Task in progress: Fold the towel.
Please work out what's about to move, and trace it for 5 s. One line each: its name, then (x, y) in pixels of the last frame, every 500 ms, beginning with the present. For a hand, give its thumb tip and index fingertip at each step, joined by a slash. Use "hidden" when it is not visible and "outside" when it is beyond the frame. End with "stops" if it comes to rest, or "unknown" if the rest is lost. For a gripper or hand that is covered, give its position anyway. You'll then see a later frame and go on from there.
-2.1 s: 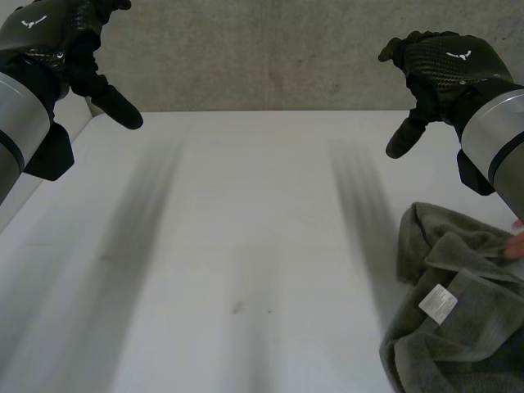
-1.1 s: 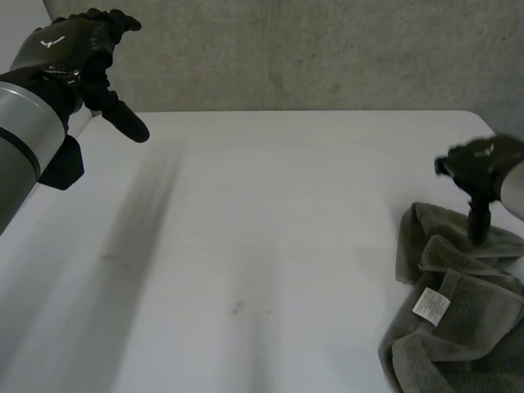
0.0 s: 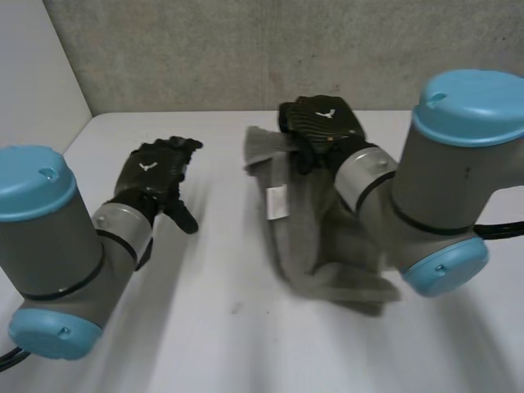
grey towel: (319, 223) (287, 258) (287, 258) (290, 255) (294, 251) (298, 246) (288, 231) (274, 212) (261, 193) (250, 175) (233, 199)
left robot hand: (193, 229)/(201, 145) (176, 223)/(178, 140) (177, 232)/(189, 156) (189, 242)/(204, 168) (204, 253)/(220, 180) (218, 263)/(236, 192) (203, 220)/(219, 166) (181, 163)/(195, 130) (163, 132)/(173, 116) (157, 210)/(162, 188) (153, 237)/(165, 216)
right robot hand: (300, 166)/(285, 135) (278, 291)/(234, 221) (280, 248)/(241, 179) (295, 227)/(261, 171) (314, 212)/(284, 172) (332, 196)/(307, 173) (346, 165)/(325, 147) (358, 129)/(342, 113) (364, 115)/(349, 101) (342, 193)/(318, 172) (359, 229)/(353, 195)

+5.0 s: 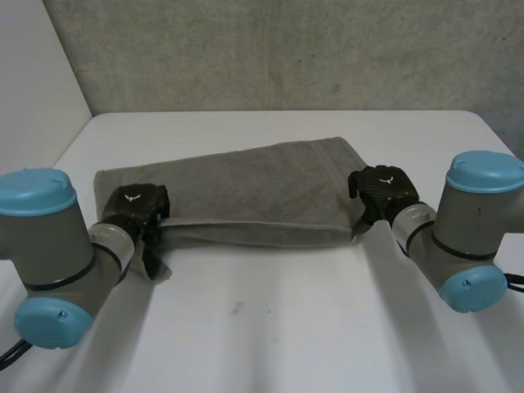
grey towel: (233, 199) (233, 200) (233, 201) (233, 202) (233, 202) (233, 202) (233, 202) (233, 202) (231, 200) (235, 202) (247, 214)
left robot hand: (153, 237)/(165, 216) (141, 227)/(152, 209) (130, 217)/(139, 201) (123, 213)/(131, 197) (124, 216)/(133, 200) (126, 219)/(135, 202) (128, 222)/(137, 204) (130, 225)/(139, 207) (137, 227)/(145, 209) (150, 240)/(158, 216) (163, 275)/(174, 234)
right robot hand: (359, 229)/(353, 195) (359, 236)/(348, 204) (358, 242)/(343, 213) (356, 244)/(341, 217) (355, 238)/(342, 215) (355, 235)/(342, 215) (353, 235)/(341, 215) (351, 230)/(340, 211) (364, 196)/(352, 181) (403, 170)/(392, 158) (451, 204)/(439, 191)

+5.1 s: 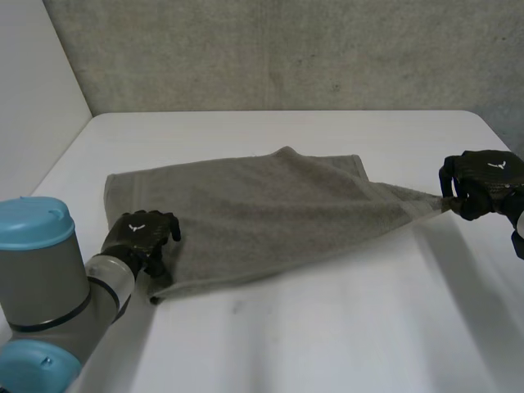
grey towel: (250, 216) (248, 219) (250, 209) (248, 204) (236, 190) (225, 176) (233, 186) (242, 196) (276, 198) (265, 127) (259, 152)
left robot hand: (166, 282)/(177, 238) (162, 298)/(175, 255) (140, 230)/(147, 210) (100, 110)/(115, 93) (98, 84)/(116, 69) (97, 59)/(116, 45) (103, 92)/(119, 79) (110, 125)/(122, 113) (125, 151)/(139, 137) (118, 112)/(130, 100) (127, 177)/(137, 163)
right robot hand: (460, 211)/(448, 198) (455, 217)/(443, 204) (457, 214)/(445, 201) outside outside (257, 291)/(246, 210) (321, 236)/(308, 186) (385, 182)/(370, 162) (432, 132)/(412, 114) (404, 111)/(385, 93) (386, 185)/(368, 168)

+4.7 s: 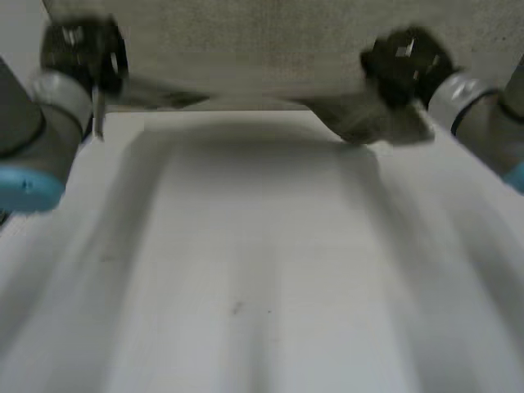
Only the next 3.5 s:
grey towel: (258, 88) (260, 195) (260, 193) (259, 195) (266, 189) (272, 254) (274, 235) (275, 223)
left robot hand: (112, 90)/(123, 79) (138, 234)/(146, 219) (130, 228)/(138, 215) (133, 251)/(144, 219) (130, 245)/(138, 229) (75, 316)/(92, 293) (122, 231)/(135, 212) (143, 199)/(159, 158)
right robot hand: (390, 100)/(371, 80) (383, 242)/(367, 226) (411, 231)/(400, 217) (423, 208)/(412, 192) (449, 196)/(441, 180) (493, 303)/(470, 285) (439, 220)/(423, 200) (416, 189)/(399, 149)

